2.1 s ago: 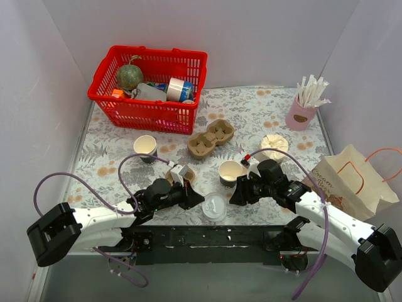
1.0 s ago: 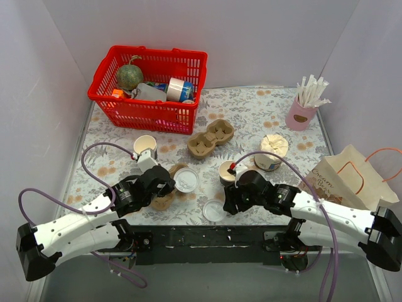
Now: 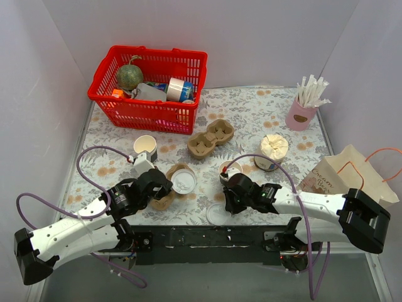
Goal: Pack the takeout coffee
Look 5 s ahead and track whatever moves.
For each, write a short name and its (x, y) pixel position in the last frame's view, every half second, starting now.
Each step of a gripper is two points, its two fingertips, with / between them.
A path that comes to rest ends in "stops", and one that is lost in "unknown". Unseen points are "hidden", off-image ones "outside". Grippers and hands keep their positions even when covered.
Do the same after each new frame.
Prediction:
translucent white cup lid: (183, 181) (180, 182) (178, 181) (195, 183) (200, 198) (203, 203) (202, 202) (205, 188) (228, 161) (233, 164) (235, 166)
translucent white cup lid: (218, 214) (200, 216) (194, 215) stops
robot's left gripper: (171, 183)/(171, 182) (168, 184)/(169, 183) (166, 182)/(166, 182) (181, 182)/(182, 182) (187, 196)/(188, 196) (191, 200)/(192, 199) (194, 200)/(195, 199) (182, 184)/(200, 174) (181, 168)/(198, 159) (199, 171)/(216, 162) (207, 175)/(223, 166)
robot's right gripper: (226, 208)/(227, 208) (207, 208)/(208, 207) (198, 206)/(205, 200) (209, 197)/(213, 175) (209, 209)/(205, 188) (211, 214)/(206, 199) (208, 207)/(207, 203) (207, 194)/(207, 192) (227, 160)/(228, 159) (232, 163)/(233, 163) (234, 165)/(236, 165)

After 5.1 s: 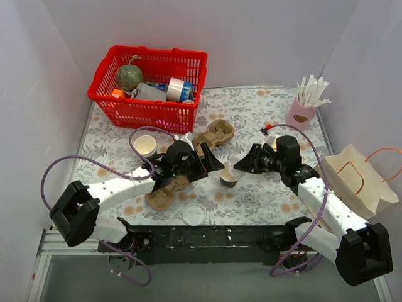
translucent white cup lid: (236, 166) (237, 166) (237, 167) (235, 170) (232, 174) (231, 178) (230, 179) (229, 174) (227, 170) (225, 168) (224, 167)
robot's left gripper: (208, 175)/(224, 166) (208, 177)/(224, 168) (209, 178)/(225, 169) (213, 176)/(229, 166) (215, 177)/(230, 167) (216, 177)/(230, 166) (215, 178)/(228, 168) (217, 178)/(229, 170) (213, 178)/(223, 172) (211, 172)/(220, 167) (212, 170)/(219, 166)
robot's right gripper: (234, 165)/(236, 165) (234, 167)/(240, 168) (238, 164)/(245, 164) (238, 167)/(245, 167) (233, 169)/(243, 168) (229, 174)/(237, 171) (229, 172)/(236, 170) (229, 168)/(237, 166) (229, 165)/(238, 164) (228, 166)/(236, 165) (229, 164)/(235, 163)

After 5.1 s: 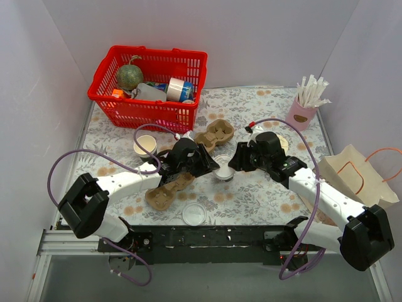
translucent white cup lid: (224, 167) (225, 165) (225, 163) (224, 161) (223, 159) (223, 159) (224, 161) (225, 164) (226, 168) stops
robot's left gripper: (212, 169)/(218, 166) (211, 167)/(219, 162) (210, 167)/(219, 162) (211, 166)/(220, 161) (205, 159)/(217, 152) (210, 159)/(223, 156) (216, 156)/(220, 155) (217, 158)/(222, 157) (216, 169)/(222, 167) (210, 174)/(228, 169) (209, 168)/(223, 164)
robot's right gripper: (229, 163)/(236, 162) (230, 163)/(239, 162) (231, 159)/(241, 158) (228, 155)/(236, 155) (227, 153)/(232, 152) (228, 153)/(233, 152) (227, 152)/(234, 151) (228, 153)/(238, 152) (229, 160)/(232, 160) (228, 162)/(230, 160) (227, 163)/(231, 160)

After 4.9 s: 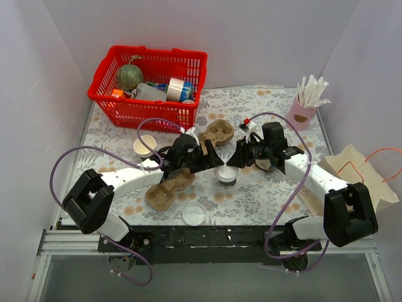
robot's left gripper: (209, 168)/(223, 163) (217, 165)/(223, 163) (218, 165)/(223, 163) (218, 168)/(228, 165) (215, 169)/(230, 165) (214, 168)/(227, 166) (221, 165)/(226, 165) (223, 165)/(224, 165) (222, 164)/(223, 163) stops
robot's right gripper: (227, 163)/(231, 160) (229, 161)/(235, 158) (233, 160)/(243, 157) (234, 168)/(242, 166) (236, 170)/(241, 169) (238, 167)/(241, 167) (238, 167)/(241, 167) (238, 167)/(241, 167) (236, 169)/(245, 167) (235, 166)/(247, 164) (234, 165)/(245, 163)

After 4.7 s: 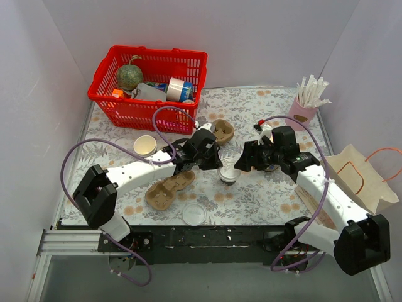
translucent white cup lid: (229, 169) (229, 167) (229, 165) (227, 165) (226, 163) (224, 158) (225, 160) (225, 161) (225, 164) stops
robot's left gripper: (220, 165)/(222, 165) (221, 163)/(222, 162) (220, 162)/(221, 162) (219, 161)/(220, 161) (218, 158)/(219, 158) (215, 154)/(216, 154) (216, 156)/(217, 156) (216, 157)/(217, 157) (215, 159)/(218, 159) (211, 160)/(222, 159) (213, 159)/(225, 157)
robot's right gripper: (235, 165)/(246, 163) (234, 165)/(245, 163) (233, 165)/(244, 164) (233, 166)/(242, 165) (232, 164)/(244, 161) (232, 163)/(245, 161) (230, 165)/(244, 164) (229, 161)/(243, 160) stops

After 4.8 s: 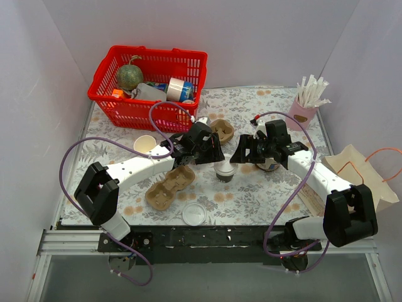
robot's left gripper: (212, 159)/(223, 158) (212, 161)/(225, 159) (212, 164)/(224, 162) (215, 166)/(225, 162) (215, 166)/(225, 162) (215, 166)/(225, 162) (215, 166)/(224, 163) (215, 167)/(224, 162) (214, 169)/(223, 164) (210, 174)/(221, 167) (207, 176)/(222, 167)
robot's right gripper: (231, 160)/(243, 160) (231, 161)/(237, 161) (232, 162)/(234, 162) (231, 163)/(240, 163) (232, 167)/(241, 169) (233, 165)/(235, 166) (232, 165)/(236, 165) (229, 166)/(237, 167) (232, 168)/(233, 168) (231, 165)/(233, 166) (230, 167)/(237, 168)

